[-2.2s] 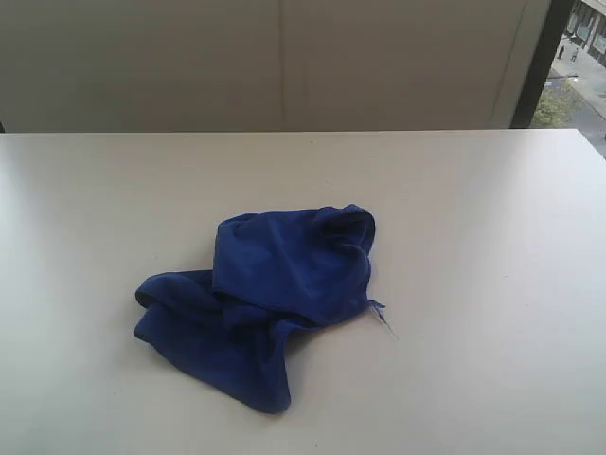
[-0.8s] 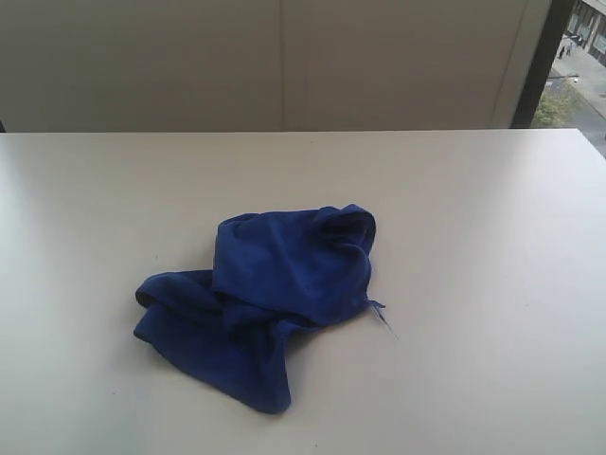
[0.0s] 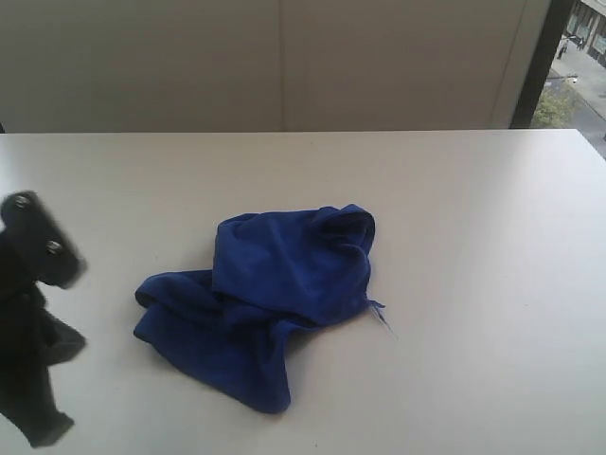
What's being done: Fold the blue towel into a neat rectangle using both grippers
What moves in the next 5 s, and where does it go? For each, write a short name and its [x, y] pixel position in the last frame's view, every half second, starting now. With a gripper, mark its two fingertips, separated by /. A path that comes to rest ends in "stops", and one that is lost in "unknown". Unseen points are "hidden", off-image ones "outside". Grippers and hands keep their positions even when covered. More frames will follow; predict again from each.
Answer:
blue towel: [263, 299] [263, 299] [263, 299] [263, 299] [263, 299] [263, 299] [248, 290] [198, 255] [147, 251] [144, 318] [159, 347]
robot's left gripper: [97, 270]/[100, 273] [267, 268]/[304, 313] [335, 289]/[380, 320] [335, 300]/[378, 334] [321, 286]/[362, 325] [326, 308]/[366, 346] [307, 310]/[311, 315] [142, 37]/[147, 45] outside [58, 210]/[61, 218] [19, 374]/[21, 382]
robot's right gripper: outside outside outside outside outside outside outside outside [565, 225]/[565, 225] [346, 215]/[373, 202] [262, 292]/[277, 248]

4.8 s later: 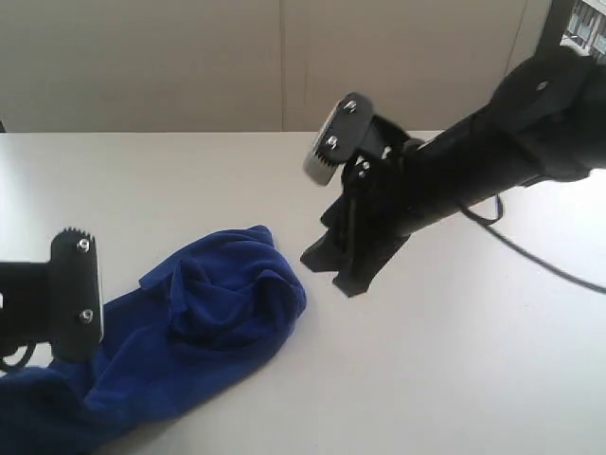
blue towel: [161, 346] [156, 349] [156, 349] [156, 349] [156, 349] [157, 348] [178, 328] [208, 313] [291, 273] [275, 337] [284, 355]
robot's left gripper: [35, 331]/[36, 339] outside [4, 392]/[7, 399] [5, 392]/[8, 399] [5, 392]/[8, 399] [5, 392]/[8, 399] outside/[2, 387] outside outside outside outside
robot's right gripper: [302, 268]/[319, 228] [167, 302]/[194, 259] [156, 291]/[196, 266] [157, 313]/[198, 293] [147, 304]/[179, 290] [162, 297]/[163, 296] [235, 153]/[236, 152] [424, 129]/[425, 128] outside outside outside

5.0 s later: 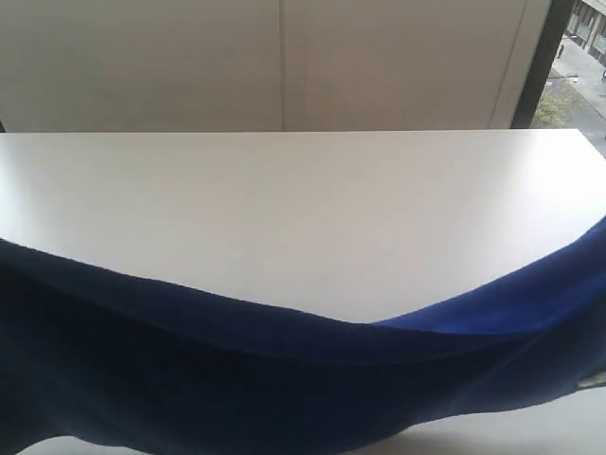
blue towel: [284, 355] [289, 313] [281, 222] [275, 147] [270, 235] [289, 296] [289, 305] [289, 314] [289, 319] stops
robot's left gripper: outside outside [19, 50]/[22, 57] outside/[15, 4] [40, 151]/[44, 156] [75, 292]/[78, 298] [59, 325]/[76, 364] [6, 201]/[72, 284] outside/[28, 214] outside [112, 282]/[115, 283]
robot's right gripper: outside outside [594, 73]/[596, 72] [590, 45]/[592, 44] [583, 172]/[584, 171] [601, 308]/[603, 307] [596, 357]/[600, 354] [563, 277]/outside [445, 305]/[445, 304] [286, 352]/[286, 352] [323, 326]/[324, 326]

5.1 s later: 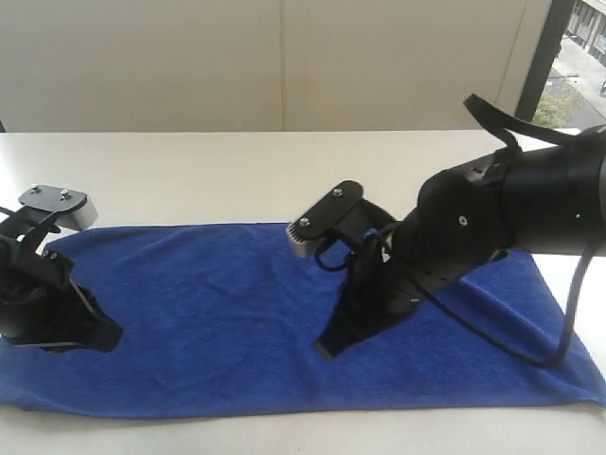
blue towel: [289, 319] [289, 319] [288, 326] [284, 334] [284, 339] [286, 345] [287, 347] [287, 347] [287, 347] [292, 345] [301, 340]
robot's left gripper: [114, 274]/[117, 275] [111, 330]/[114, 331] [107, 360]/[110, 361] [88, 230]/[91, 232] [62, 205]/[65, 207] [63, 202]/[67, 204] [78, 195]/[81, 197] [84, 192]/[88, 193] stops
robot's right gripper: [352, 314]/[352, 314] [408, 343]/[408, 343] [417, 356]/[417, 355] [431, 354]/[431, 354] [438, 384]/[438, 383] [434, 381]/[434, 381] [494, 236]/[494, 236] [496, 264]/[496, 264] [490, 217]/[490, 217] [504, 244]/[504, 244] [530, 236]/[530, 236]

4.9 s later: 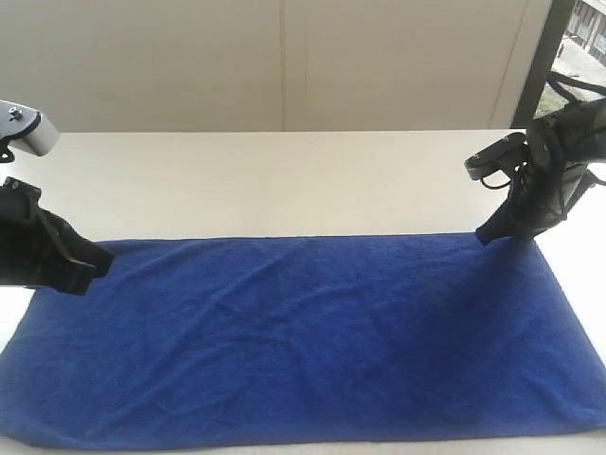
robot's left gripper: [86, 191]/[90, 192] [86, 191]/[90, 192] [83, 215]/[86, 216] [128, 290]/[131, 291] [70, 184]/[73, 184] [65, 153]/[67, 154] [82, 207]/[84, 208] [128, 206]/[130, 207] [100, 225]/[109, 232] [102, 233]/[118, 248] [110, 235]/[123, 247]
robot's right gripper: [526, 237]/[526, 237] [529, 188]/[529, 188] [469, 233]/[469, 233] [506, 330]/[507, 330] [485, 341]/[485, 341] [476, 357]/[476, 357] [471, 348]/[471, 348] [471, 347]/[471, 347] [472, 350]/[472, 350] [472, 350]/[472, 350] [461, 373]/[461, 373]

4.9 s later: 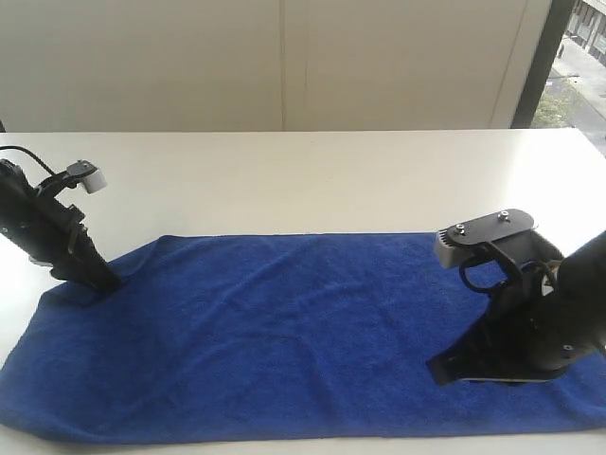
robot's left gripper: [109, 238]/[122, 251] [114, 236]/[120, 241] [108, 209]/[110, 211] [83, 175]/[86, 177] [71, 168]/[88, 179] [54, 133]/[81, 151] [62, 180]/[65, 180] [10, 285]/[13, 285] outside outside outside
robot's right gripper: [467, 371]/[467, 371] [455, 405]/[456, 405] [459, 416]/[459, 416] [458, 414]/[458, 414] [458, 414]/[458, 414] [459, 416]/[459, 416] [450, 373]/[450, 373] [336, 297]/[336, 296] [201, 356]/[201, 356] [224, 340]/[224, 340] [236, 334]/[237, 334]

